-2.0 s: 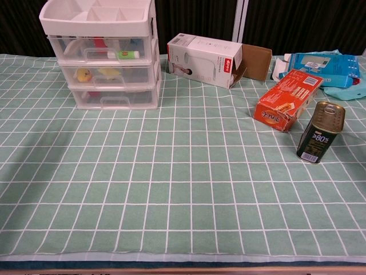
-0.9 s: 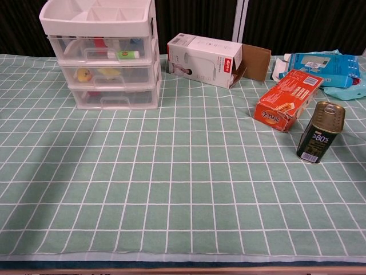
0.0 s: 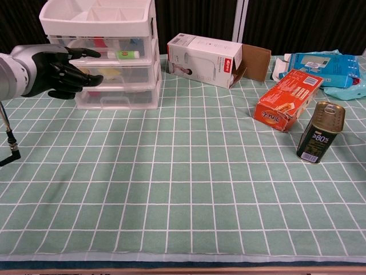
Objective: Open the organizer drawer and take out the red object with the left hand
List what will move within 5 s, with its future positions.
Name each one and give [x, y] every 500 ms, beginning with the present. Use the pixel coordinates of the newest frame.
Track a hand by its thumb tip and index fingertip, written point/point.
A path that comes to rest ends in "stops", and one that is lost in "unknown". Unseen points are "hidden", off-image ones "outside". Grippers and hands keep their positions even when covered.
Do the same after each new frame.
left robot hand: [101, 55]/[103, 78] [111, 60]/[117, 77] [115, 55]/[121, 70] [118, 55]/[123, 68] [120, 57]/[123, 69] [122, 58]/[124, 70] [122, 60]/[122, 71] [119, 63]/[118, 75] [113, 65]/[109, 79] [109, 47]/[102, 69] [101, 30]/[92, 53]

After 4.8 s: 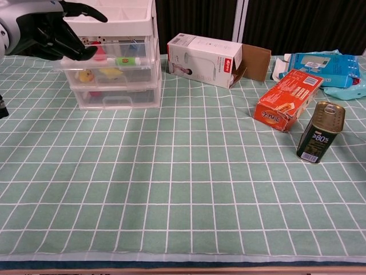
clear plastic drawer: [102, 53] [102, 53] [101, 57] [100, 62] [100, 68] stops
red plastic peg: [98, 50] [98, 50] [96, 55] [95, 61] [93, 69] [93, 70] [93, 70] [93, 70] [93, 70] [93, 70] [90, 70]
mini soccer ball: [100, 38] [100, 38] [98, 43] [94, 49] [83, 60] [67, 85] [61, 86] [58, 86] stops
green and white glue stick: [124, 61] [124, 61] [124, 67] [124, 74] [124, 81] stops
left robot hand: [106, 21]/[96, 49] [93, 45]/[85, 58] [93, 54]/[83, 64] [92, 63]/[79, 71] [90, 72]/[74, 78] [93, 34]/[81, 53] [87, 38]/[76, 54] [87, 46]/[78, 59] [95, 56]/[87, 67] [96, 62]/[88, 70] [92, 64]/[86, 70]

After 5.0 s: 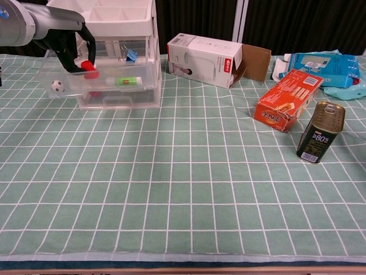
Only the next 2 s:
red plastic peg: [90, 70] [98, 50] [86, 52] [71, 139] [77, 170]
left robot hand: [92, 64]/[86, 70] [100, 43]/[93, 51] [89, 43]/[79, 53] [75, 131]/[63, 141] [80, 162]/[70, 171]

